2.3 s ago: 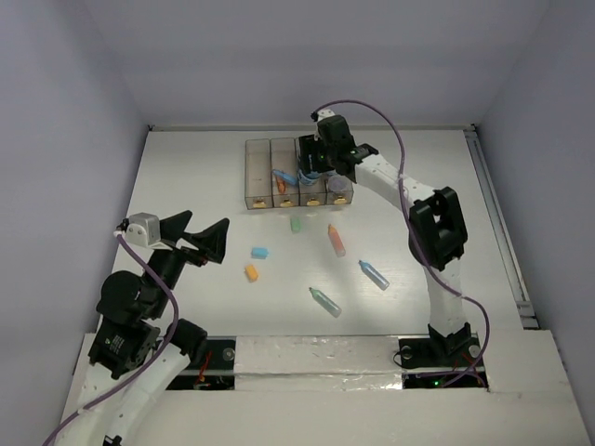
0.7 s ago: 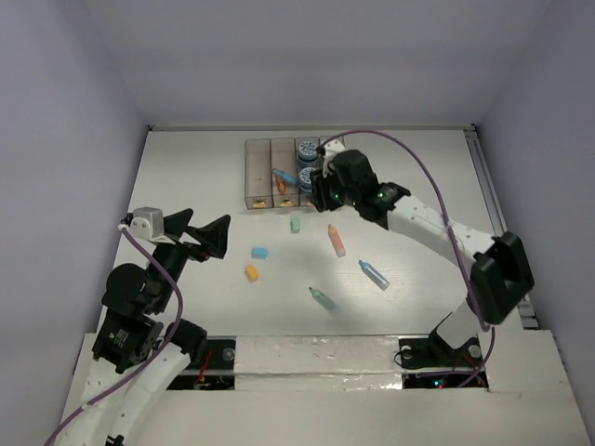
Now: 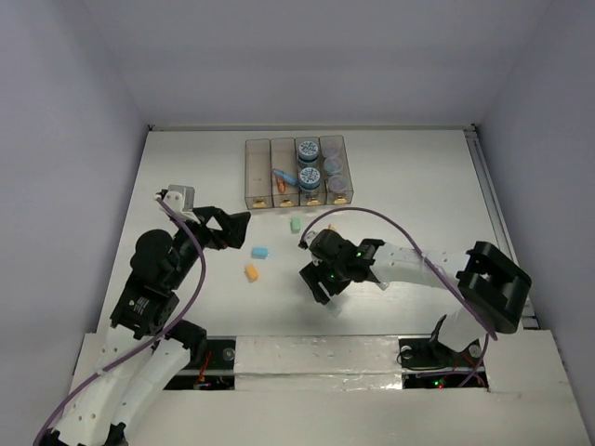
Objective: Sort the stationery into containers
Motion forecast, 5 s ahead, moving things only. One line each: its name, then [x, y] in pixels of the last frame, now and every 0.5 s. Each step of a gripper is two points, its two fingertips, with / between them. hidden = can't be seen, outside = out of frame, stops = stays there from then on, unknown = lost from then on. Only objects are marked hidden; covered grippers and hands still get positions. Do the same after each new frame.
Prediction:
green highlighter body: [325, 302] [323, 290] [305, 234] [273, 196] [253, 205] [248, 204] [246, 206] [244, 207] stops
left gripper: [216, 207]/[250, 213] [218, 209]/[250, 217] [237, 213]/[265, 224] [242, 212]/[271, 226] [244, 213]/[268, 224] [244, 215]/[261, 222] [244, 216]/[257, 221] [242, 218]/[255, 222] stops
right gripper: [323, 303]/[337, 292] [317, 289]/[327, 286] [299, 233]/[308, 236] [267, 194]/[276, 197] [248, 203]/[255, 206] [243, 205]/[250, 208] [260, 206]/[273, 216] [283, 214]/[301, 227] [290, 231]/[304, 231] [296, 243]/[306, 244] [301, 260]/[309, 265]

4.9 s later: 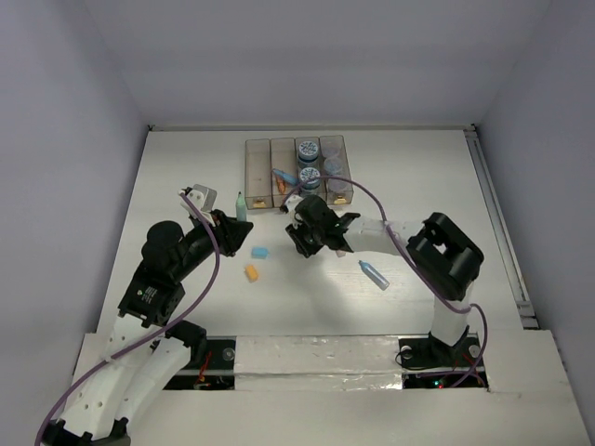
green highlighter cap: hidden [308, 270] [308, 270] [308, 270] [308, 270] [309, 270] [309, 270] hidden hidden hidden [305, 242]
right gripper: [301, 252]/[308, 257] [301, 274]/[314, 278] [316, 261]/[327, 268] [319, 284]/[329, 288] [312, 281]/[323, 285] [314, 275]/[323, 280] [311, 281]/[322, 284] [302, 277]/[317, 276] [300, 274]/[314, 270] [302, 273]/[315, 268] [298, 246]/[308, 243]

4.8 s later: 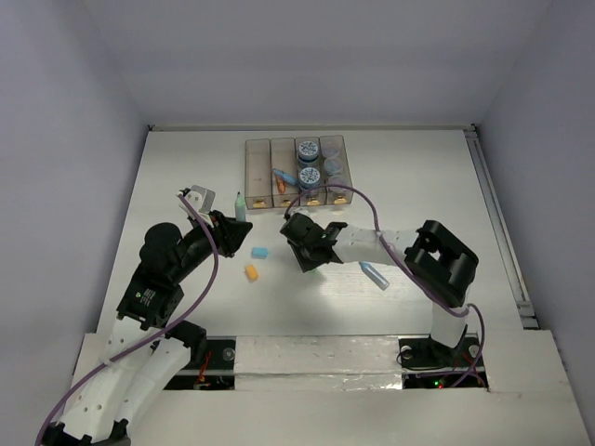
green highlighter cap: [311, 269] [296, 204] [274, 161] [250, 162] [240, 180] [239, 182] [238, 188] [237, 192] hidden hidden hidden
right gripper: [304, 271]/[315, 267] [289, 207]/[298, 207] [266, 164]/[274, 167] [243, 162]/[250, 166] [232, 171]/[240, 177] [232, 173]/[239, 178] [229, 180]/[237, 185] [229, 184]/[237, 189] [229, 190]/[236, 195] [233, 196]/[240, 201] [238, 201]/[246, 205]

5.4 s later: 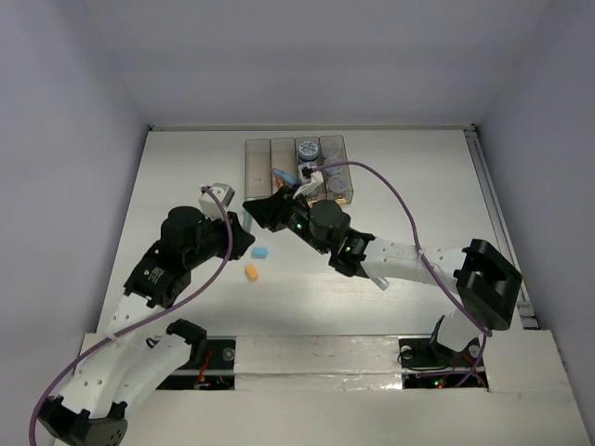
green highlighter body: [247, 222] [249, 226] [242, 212] [222, 166] [229, 177] [239, 192] [243, 195] [244, 196] [244, 197] [245, 184] [250, 166]
green highlighter cap: [250, 204] [254, 209] [248, 196] [226, 150] [234, 162] [245, 177] [249, 180] [249, 181] [248, 179] [252, 162] [255, 146]
left gripper: [243, 230]/[255, 239] [244, 232]/[255, 242] [237, 219]/[249, 227] [217, 178]/[230, 180] [224, 189]/[237, 191] [232, 204]/[245, 208] [235, 207]/[248, 211] [237, 208]/[250, 212] [235, 206]/[256, 215] [223, 209]/[255, 220] [208, 214]/[243, 220]
right gripper: [243, 204]/[250, 208] [247, 211]/[255, 215] [250, 239]/[262, 245] [254, 290]/[277, 303] [262, 245]/[287, 263] [253, 210]/[283, 232] [241, 202]/[269, 219] [234, 203]/[255, 212] [235, 200]/[246, 204] [237, 182]/[247, 185] [244, 162]/[254, 167]

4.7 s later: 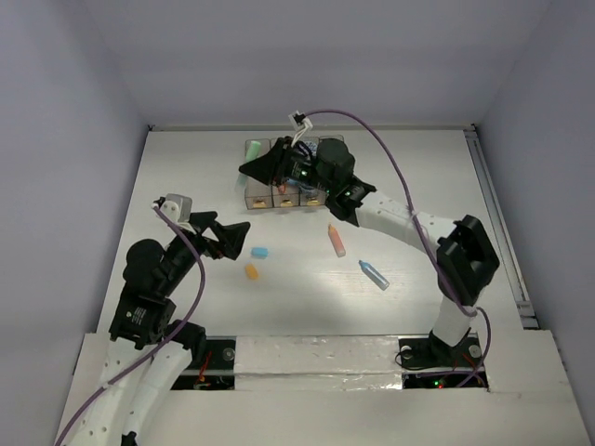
green highlighter body: [245, 172] [252, 169] [256, 181] stops
green highlighter cap: [254, 150] [255, 146] hidden [257, 172] stops
right gripper: [239, 168]/[248, 172] [246, 166]/[256, 170] [252, 177]/[261, 181] [255, 180]/[267, 185] [297, 202]/[311, 204] [327, 231]/[343, 229] [341, 253]/[357, 248] [355, 265]/[382, 260] [359, 274]/[380, 270] [365, 275]/[376, 272] [361, 266]/[370, 266]

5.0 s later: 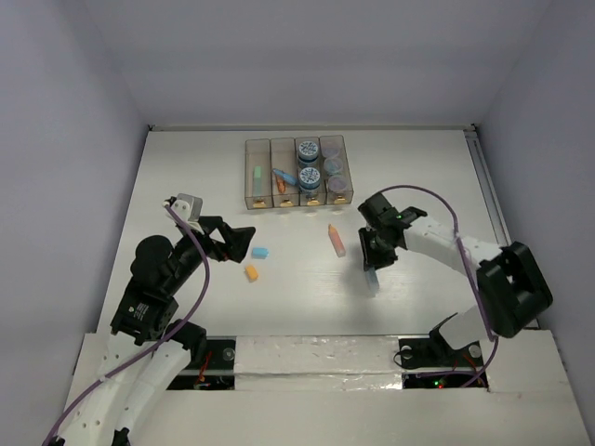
blue highlighter body: [370, 274] [310, 228] [276, 217] [243, 206] [239, 208] [237, 209] [229, 207] [219, 204] [213, 203] stops
left gripper: [221, 217]/[256, 228] [230, 218]/[258, 229] [231, 216]/[258, 227] [233, 213]/[259, 226] [237, 219]/[251, 224] [235, 220]/[249, 225] [229, 219]/[242, 222] [220, 217]/[234, 219] [215, 216]/[228, 216] stops
right gripper: [365, 269]/[375, 269] [303, 223]/[314, 227] [270, 216]/[280, 219] [237, 208]/[245, 212] [233, 211]/[241, 215] [250, 214]/[276, 228] [259, 227]/[280, 237] [258, 247]/[273, 251] [256, 260]/[267, 261] [255, 254]/[265, 258] [255, 252]/[264, 256]

